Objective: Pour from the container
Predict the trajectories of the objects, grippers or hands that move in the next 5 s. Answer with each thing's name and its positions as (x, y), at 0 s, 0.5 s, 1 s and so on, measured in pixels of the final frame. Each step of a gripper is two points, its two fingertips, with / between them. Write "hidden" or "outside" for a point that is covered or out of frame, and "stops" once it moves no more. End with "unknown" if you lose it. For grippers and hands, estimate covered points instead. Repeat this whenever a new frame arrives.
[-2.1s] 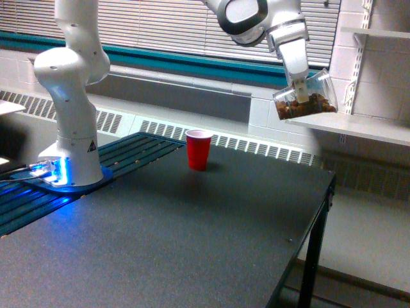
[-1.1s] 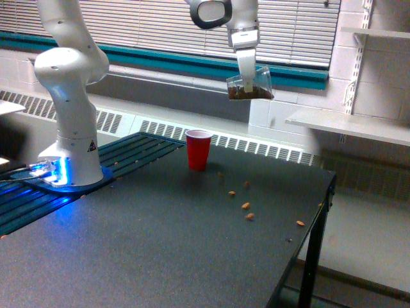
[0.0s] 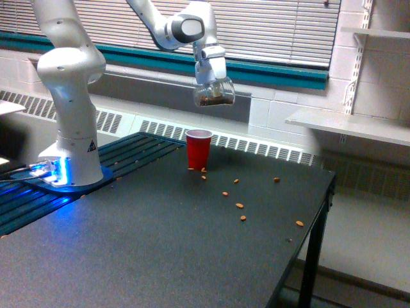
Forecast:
clear plastic cup: (214, 93) (209, 104) (203, 108) (198, 108) (196, 109) (195, 110) (193, 111) (192, 112) (192, 113) (188, 113) (187, 114)
brown almonds: (215, 101) (208, 112) (202, 116) (198, 116) (195, 116) (194, 117) (193, 117) (192, 119) (191, 120) (186, 119) (187, 120)
gripper: (214, 96)/(213, 96) (208, 107)/(208, 107) (202, 112)/(202, 112) (198, 111)/(197, 112) (195, 112)/(195, 112) (195, 112)/(195, 113) (193, 113)/(193, 113) (192, 115)/(192, 115) (191, 116)/(192, 116) (187, 115)/(188, 115) (186, 116)/(187, 116)

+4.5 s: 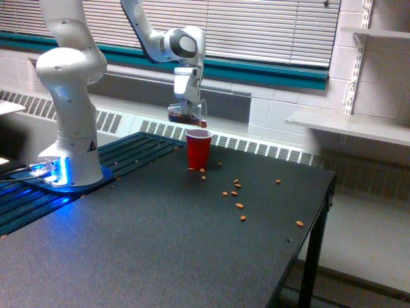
gripper: (187, 115)/(188, 115) (186, 116)/(187, 116) (186, 117)/(187, 117) (184, 116)/(185, 116) (184, 116)/(185, 117) (184, 117)/(185, 118) (182, 118)/(183, 118) stops

